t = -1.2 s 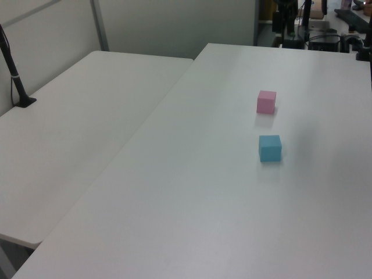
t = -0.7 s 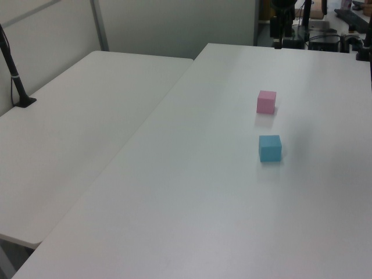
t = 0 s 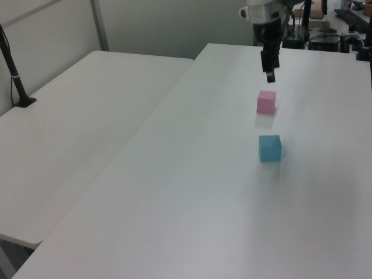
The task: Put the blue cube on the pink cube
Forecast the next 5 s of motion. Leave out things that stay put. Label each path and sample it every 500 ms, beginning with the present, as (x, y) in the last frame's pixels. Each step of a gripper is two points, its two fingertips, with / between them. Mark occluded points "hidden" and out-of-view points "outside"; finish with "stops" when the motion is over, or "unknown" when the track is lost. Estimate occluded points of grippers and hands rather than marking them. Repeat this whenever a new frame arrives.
blue cube: (270, 148) (270, 148) (270, 148) (272, 147) (280, 96) (278, 77) (271, 85) (269, 86) (268, 86) stops
gripper: (277, 69)/(273, 82) (274, 113)/(275, 129) (269, 137)/(272, 155) (272, 143)/(274, 154) (279, 93)/(280, 101) (277, 69)/(276, 77) (272, 82)/(269, 90) (271, 82)/(269, 88) (270, 82)/(267, 88) (271, 78)/(266, 88) (279, 48)/(270, 60)

